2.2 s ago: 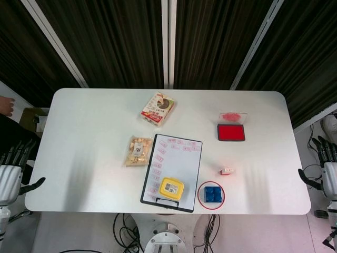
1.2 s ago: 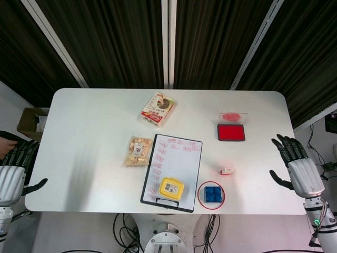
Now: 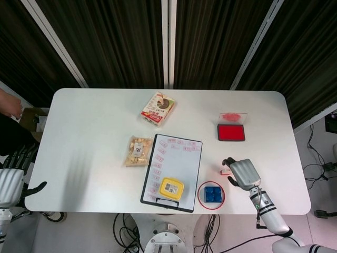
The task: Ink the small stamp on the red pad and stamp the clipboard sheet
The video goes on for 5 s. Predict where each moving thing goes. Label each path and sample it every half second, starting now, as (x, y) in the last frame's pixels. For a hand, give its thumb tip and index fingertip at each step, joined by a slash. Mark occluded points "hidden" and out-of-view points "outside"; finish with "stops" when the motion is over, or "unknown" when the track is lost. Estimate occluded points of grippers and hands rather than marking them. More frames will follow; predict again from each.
small white and red stamp: (226, 171) (226, 171) (226, 171) (227, 170) (231, 160) (244, 138) (243, 128) (236, 129) stops
right robot hand: (229, 177)/(223, 164) (227, 176)/(224, 164) (227, 175)/(224, 165) (227, 174)/(225, 166) (231, 163)/(230, 157) (243, 140)/(242, 134) (241, 130)/(240, 124) (235, 132)/(234, 125) stops
human hand: (18, 118)/(22, 113) (6, 146)/(8, 142) outside outside outside (4, 139)/(5, 132) (6, 143)/(8, 136) (12, 141)/(19, 136) (11, 147)/(13, 150) outside outside

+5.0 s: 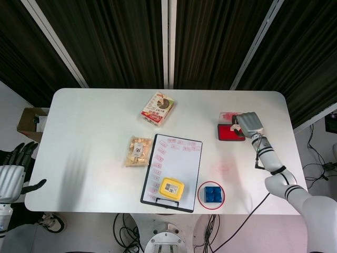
small white and red stamp: (236, 128) (225, 126) (198, 140) (180, 148) (173, 150) (169, 152) (170, 153) (170, 153) (170, 153) (170, 151) (177, 145)
left robot hand: (46, 180)/(38, 143) (46, 180)/(37, 143) (43, 181)/(33, 145) (42, 182)/(31, 145) (41, 181)/(30, 145) (40, 181)/(28, 144) (39, 181)/(27, 144) (39, 181)/(27, 144) (39, 181)/(27, 144) (38, 181)/(26, 144) (40, 181)/(30, 145)
right robot hand: (235, 130)/(234, 124) (225, 129)/(223, 123) (200, 142)/(196, 136) (181, 149)/(176, 145) (175, 152)/(169, 148) (170, 154)/(164, 150) (171, 154)/(165, 151) (172, 154)/(165, 151) (172, 154)/(165, 151) (172, 153)/(166, 149) (179, 147)/(174, 143)
human hand: outside (6, 154)/(6, 148) outside outside outside outside (2, 143)/(9, 140) (1, 129)/(5, 121) outside outside outside

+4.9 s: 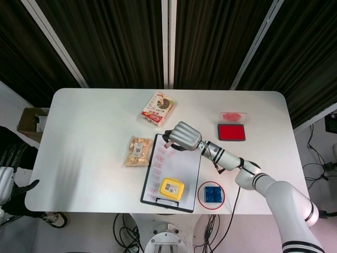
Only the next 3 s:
small white and red stamp: (170, 143) (205, 151) (222, 163) (225, 167) stops
left robot hand: (39, 180)/(28, 144) (44, 182)/(35, 145) (48, 182)/(40, 146) stops
right robot hand: (172, 145)/(166, 141) (207, 154)/(203, 149) (224, 166)/(219, 161) (227, 169)/(223, 165) (226, 171)/(222, 167) (227, 172)/(223, 168) (232, 171)/(218, 157)

